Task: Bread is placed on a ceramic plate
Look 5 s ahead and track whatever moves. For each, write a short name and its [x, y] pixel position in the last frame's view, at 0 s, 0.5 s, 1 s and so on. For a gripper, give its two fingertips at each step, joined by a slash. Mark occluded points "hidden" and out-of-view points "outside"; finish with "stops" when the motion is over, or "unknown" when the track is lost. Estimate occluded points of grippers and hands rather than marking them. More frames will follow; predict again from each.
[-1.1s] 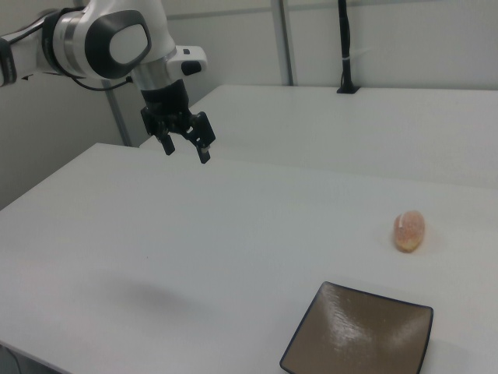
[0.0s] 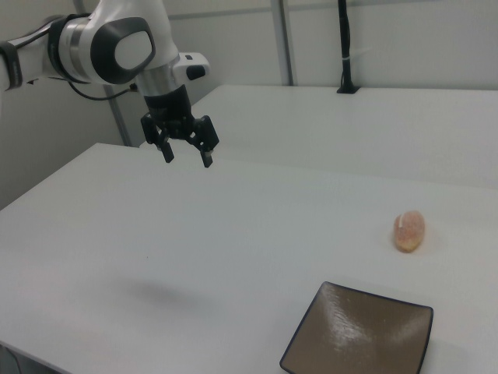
oval bread roll: [409, 231] [409, 231] [409, 231] [409, 231] [409, 231] [409, 231] [408, 231] [407, 231] [406, 225] [379, 220] [340, 217]
gripper: [209, 165]/[173, 161] [226, 171]/[187, 169] [282, 158]/[244, 156] [346, 153]/[309, 149] [391, 173]/[355, 169] [413, 201]/[379, 196] [425, 224]/[390, 218] [421, 234]/[392, 229] [412, 233]/[401, 230] [401, 198]/[393, 197] [349, 192]/[340, 190]

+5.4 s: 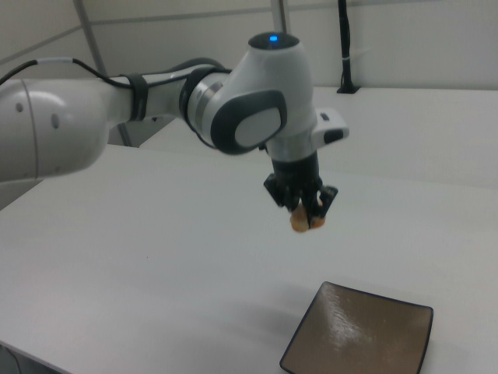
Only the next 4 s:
oval bread roll: [307, 214] [326, 267] [345, 320] [347, 338] [347, 345] stops
gripper: [312, 226]/[302, 224] [336, 283]/[327, 280] [355, 333]/[346, 330] [370, 342]/[335, 331] [368, 317]/[320, 303] [302, 203]/[263, 187] [223, 154]/[194, 139] [185, 158]/[154, 149] [185, 167]/[151, 161]

